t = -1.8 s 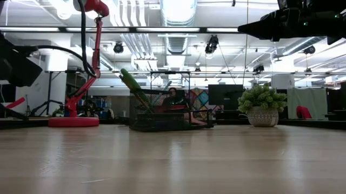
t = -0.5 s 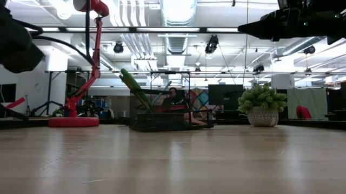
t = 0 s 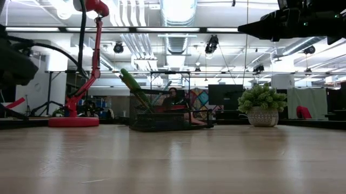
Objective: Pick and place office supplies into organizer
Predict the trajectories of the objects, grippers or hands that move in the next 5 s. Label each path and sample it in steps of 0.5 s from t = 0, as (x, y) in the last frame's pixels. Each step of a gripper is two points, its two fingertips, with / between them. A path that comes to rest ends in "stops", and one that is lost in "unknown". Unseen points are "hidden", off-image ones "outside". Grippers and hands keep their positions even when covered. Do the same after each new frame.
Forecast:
pink sticky note pad: hidden hidden hidden (10, 127) (98, 101) (153, 93) (160, 98) (160, 99) stops
black mesh desk organizer: (169, 112) (169, 112) (169, 112) (169, 112) (169, 112) (172, 112) (176, 112) stops
robot's left gripper: outside outside outside outside (119, 97)/(119, 97) (163, 85)/(163, 85) (163, 97)/(163, 97) (162, 97)/(163, 98) stops

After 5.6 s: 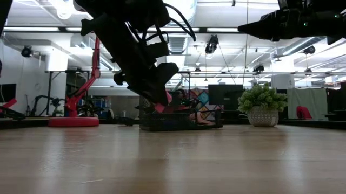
pink sticky note pad: (163, 102) (169, 97) (166, 98) (163, 106) (159, 118) (157, 123) stops
robot's left gripper: (159, 99)/(167, 100) (164, 93)/(172, 94) (162, 90)/(170, 91) (159, 99)/(167, 103) (158, 101)/(167, 107) (170, 86)/(180, 91) (194, 52)/(196, 52) (161, 31)/(161, 31) (119, 35)/(119, 35) (102, 45)/(102, 45) (90, 48)/(90, 48)

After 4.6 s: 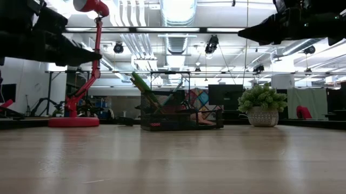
robot's left gripper: (99, 51)/(99, 51) (88, 50)/(88, 50) (86, 52)/(86, 52) (87, 54)/(87, 54) (87, 54)/(87, 54) (88, 57)/(88, 57) (88, 62)/(88, 62) stops
robot's right gripper: (237, 34)/(237, 34) (237, 36)/(237, 36) (247, 45)/(247, 45) (262, 50)/(262, 50) (271, 48)/(271, 48) stops

